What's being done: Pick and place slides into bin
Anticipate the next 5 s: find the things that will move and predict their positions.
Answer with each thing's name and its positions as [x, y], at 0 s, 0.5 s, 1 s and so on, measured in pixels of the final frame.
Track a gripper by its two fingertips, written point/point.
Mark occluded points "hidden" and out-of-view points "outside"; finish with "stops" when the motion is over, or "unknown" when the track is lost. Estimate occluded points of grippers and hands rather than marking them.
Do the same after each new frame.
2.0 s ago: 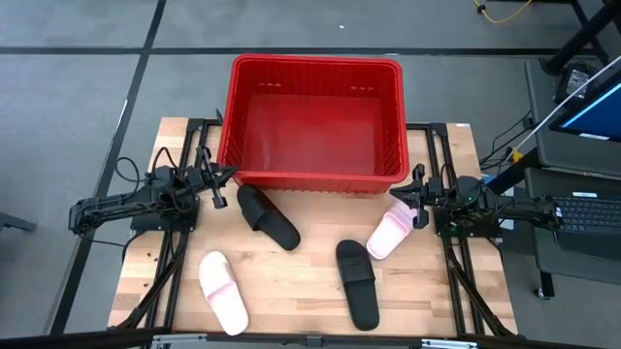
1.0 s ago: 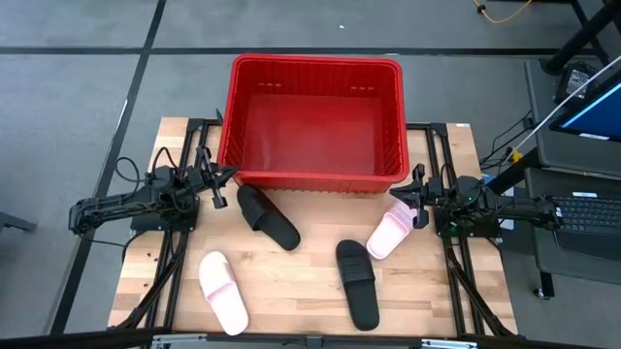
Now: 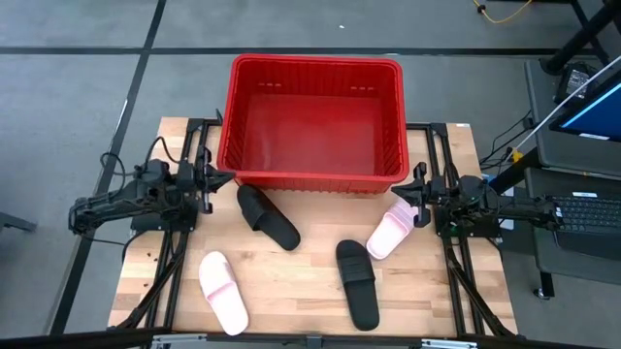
robot's left gripper: [236, 176]/[236, 176] [245, 180]/[245, 181] [254, 186]/[254, 186] [260, 186]/[260, 186] [276, 193]/[276, 193] [277, 209]/[277, 209] [269, 236]/[269, 236] [266, 242]/[266, 242] stops
robot's right gripper: [392, 189]/[392, 188] [395, 187]/[395, 187] [391, 198]/[391, 198] [387, 206]/[387, 206] [381, 207]/[381, 206] [373, 225]/[373, 225] [365, 250]/[365, 250] [365, 272]/[365, 272] [363, 285]/[363, 285] [361, 291]/[361, 281] [358, 290]/[358, 276]

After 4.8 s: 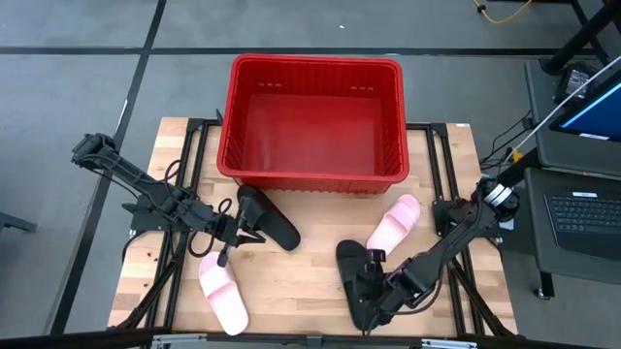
robot's right gripper: [360, 293]/[360, 280] [357, 286]/[357, 275] [355, 285]/[355, 276] [353, 287]/[354, 280] [360, 298]/[360, 298] [365, 297]/[365, 297] [361, 296]/[361, 290] [356, 295]/[358, 283] [358, 290]/[360, 279] [358, 288]/[360, 277] [361, 282]/[362, 271]

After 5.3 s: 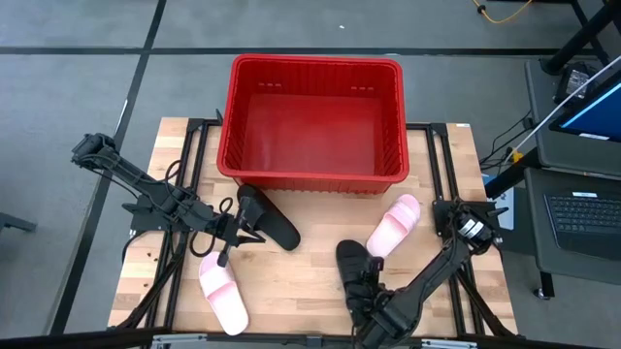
black slide sandal: [357, 285] [357, 285] [356, 282] [356, 283] [354, 279] [345, 266] [336, 241] [347, 187] [362, 147] [365, 130] [368, 117]
robot's left gripper: [266, 242]/[266, 242] [265, 242]/[265, 242] [265, 242]/[265, 242] [265, 242]/[265, 242] [266, 242]/[266, 242] [270, 228]/[270, 229] [271, 214]/[271, 214] [270, 202]/[270, 202] [267, 184]/[267, 184] [260, 160]/[260, 160] [265, 141]/[265, 141]
robot's right gripper: [357, 283]/[358, 272] [356, 280]/[357, 271] [355, 274]/[355, 270] [355, 272]/[355, 272] [355, 270]/[355, 270] [343, 256]/[343, 255] [336, 229]/[336, 228] [348, 176]/[348, 175] [368, 126]/[369, 125] [366, 111]/[366, 110] [370, 93]/[370, 92]

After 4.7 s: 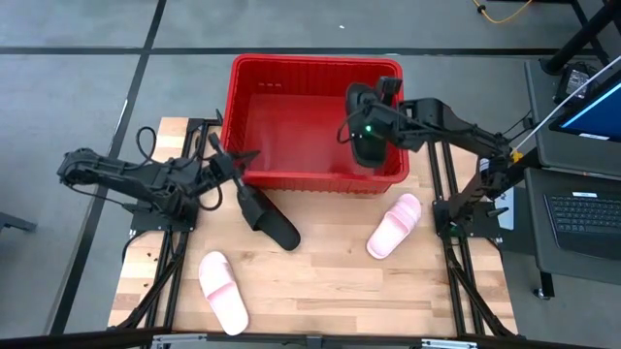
black slide sandal: [366, 125] [370, 110] [368, 113] [366, 118] [367, 122] [368, 123] [368, 126] [369, 127] stops
robot's left gripper: [260, 150]/[260, 150] [263, 137]/[263, 137] stops
robot's right gripper: [367, 106]/[367, 105] [370, 88]/[371, 87] [365, 99]/[366, 99] [365, 105]/[365, 105] [365, 111]/[365, 110] [364, 113]/[364, 113] [365, 118]/[365, 117] [366, 117]/[366, 117] [366, 119]/[366, 118] [367, 121]/[367, 120] [368, 123]/[369, 122]

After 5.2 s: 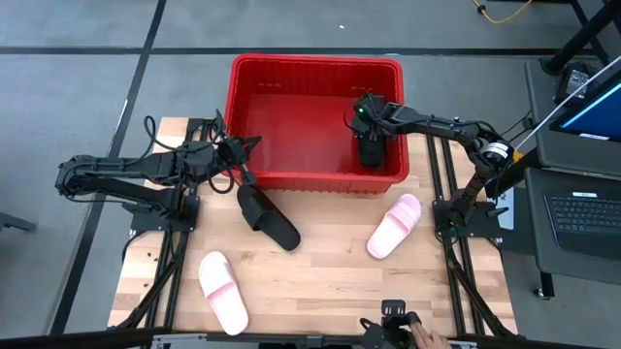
robot's left gripper: [262, 137]/[262, 137] [262, 137]/[262, 137] [262, 137]/[262, 137] [262, 137]/[262, 137] [262, 137]/[262, 137] [261, 139]/[262, 139] [261, 139]/[261, 139] [265, 153]/[265, 153] [263, 177]/[263, 177] [254, 212]/[254, 212] [251, 244]/[251, 244]
robot's right gripper: [368, 124]/[369, 122] [369, 125]/[370, 123] [369, 129]/[369, 124] [369, 134]/[371, 122] [366, 134]/[368, 121] [363, 128]/[366, 115] [357, 125]/[360, 114] [351, 127]/[351, 126] [343, 157]/[343, 157] [340, 199]/[340, 199] [338, 216]/[338, 216]

